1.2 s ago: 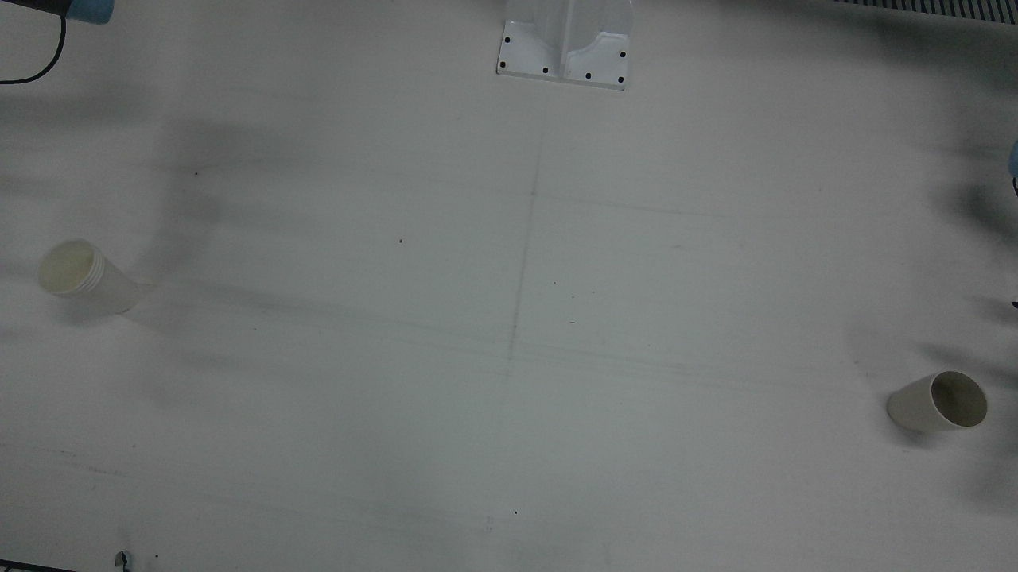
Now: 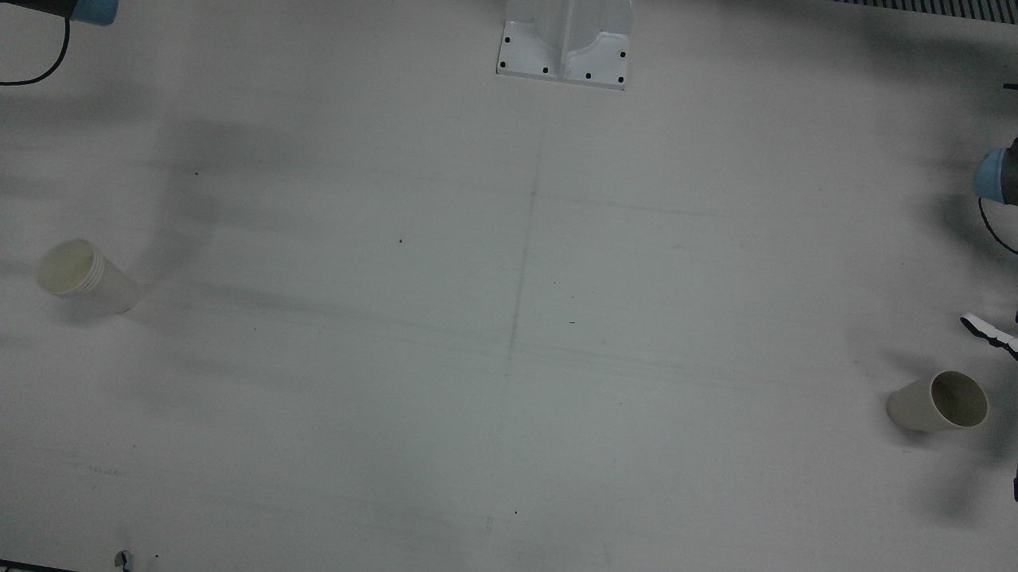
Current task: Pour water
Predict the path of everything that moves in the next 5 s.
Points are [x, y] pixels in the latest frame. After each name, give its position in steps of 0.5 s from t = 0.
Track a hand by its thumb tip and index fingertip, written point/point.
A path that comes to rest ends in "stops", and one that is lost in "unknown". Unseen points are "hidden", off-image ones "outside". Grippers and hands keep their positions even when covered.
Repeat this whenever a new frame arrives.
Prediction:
translucent white plastic cup: [87, 276] [87, 276] [87, 276] [87, 276] [87, 276] [88, 277] [88, 277] [89, 278] [73, 275] [47, 271] [22, 267]
beige cup: [938, 402] [934, 401] [938, 400] [947, 400] [956, 400] [963, 400] [969, 400] [974, 399] [976, 393] [975, 385] [956, 372]
left robot hand: outside outside outside outside outside outside outside [115, 245]/[78, 329] [102, 249]/[64, 319] [81, 255]/[43, 304] [62, 261]/[22, 289]
right robot hand: [964, 318]/[1016, 497] [926, 328]/[974, 502] [911, 344]/[951, 486] [911, 362]/[940, 457] [910, 381]/[928, 427] [915, 387]/[930, 416] [924, 386]/[940, 415] [932, 385]/[949, 415] [934, 378]/[951, 408] [932, 367]/[949, 398] [915, 352]/[928, 383]

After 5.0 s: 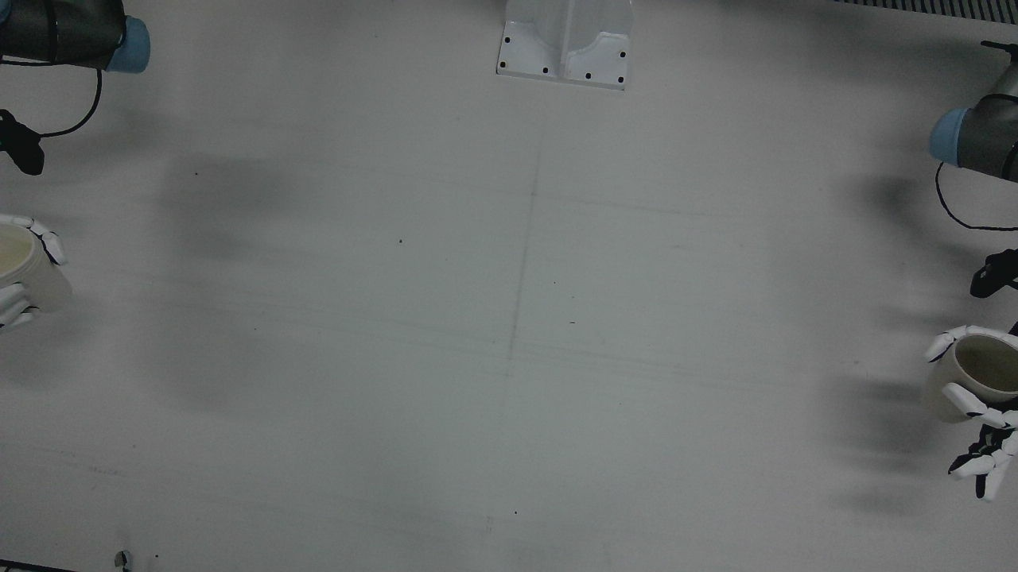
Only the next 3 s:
translucent white plastic cup: [22, 267] hidden hidden hidden [399, 184] hidden hidden
beige cup: [974, 377] [746, 315] [592, 271] [557, 256] [584, 257] [753, 293] [922, 329]
left robot hand: [62, 261]/[22, 289] outside outside outside [399, 149]/[437, 230] outside outside
right robot hand: [931, 357]/[946, 388] [731, 284]/[708, 325] [598, 232]/[548, 279] [573, 217]/[514, 262] [599, 220]/[542, 262] [741, 264]/[713, 302] [883, 308]/[884, 342]

